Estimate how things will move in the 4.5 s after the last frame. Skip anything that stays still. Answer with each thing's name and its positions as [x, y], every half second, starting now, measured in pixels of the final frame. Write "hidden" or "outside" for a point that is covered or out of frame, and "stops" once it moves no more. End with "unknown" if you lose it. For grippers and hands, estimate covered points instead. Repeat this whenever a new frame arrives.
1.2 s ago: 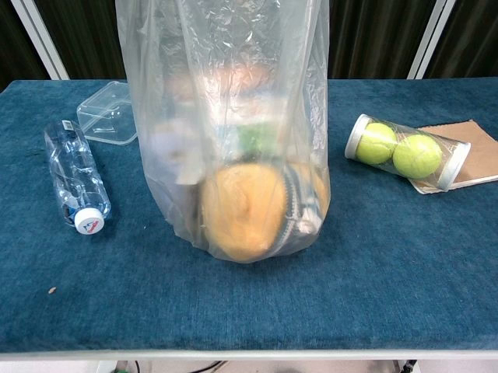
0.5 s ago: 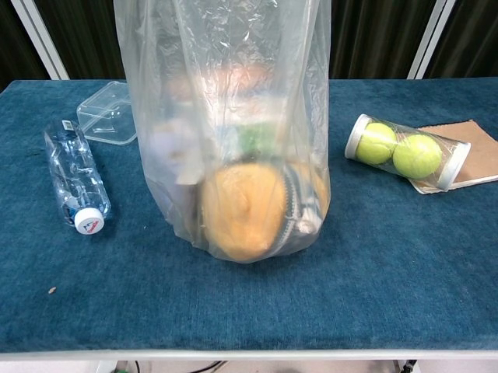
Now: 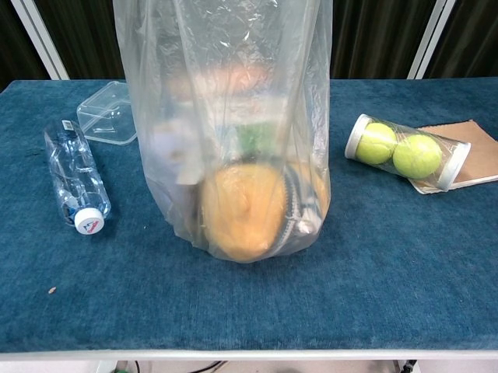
clear plastic bag filled with items: [229, 123] [229, 123] [227, 122] [225, 121] [226, 120] [231, 119] [230, 112] [227, 101] [231, 96] [271, 101]

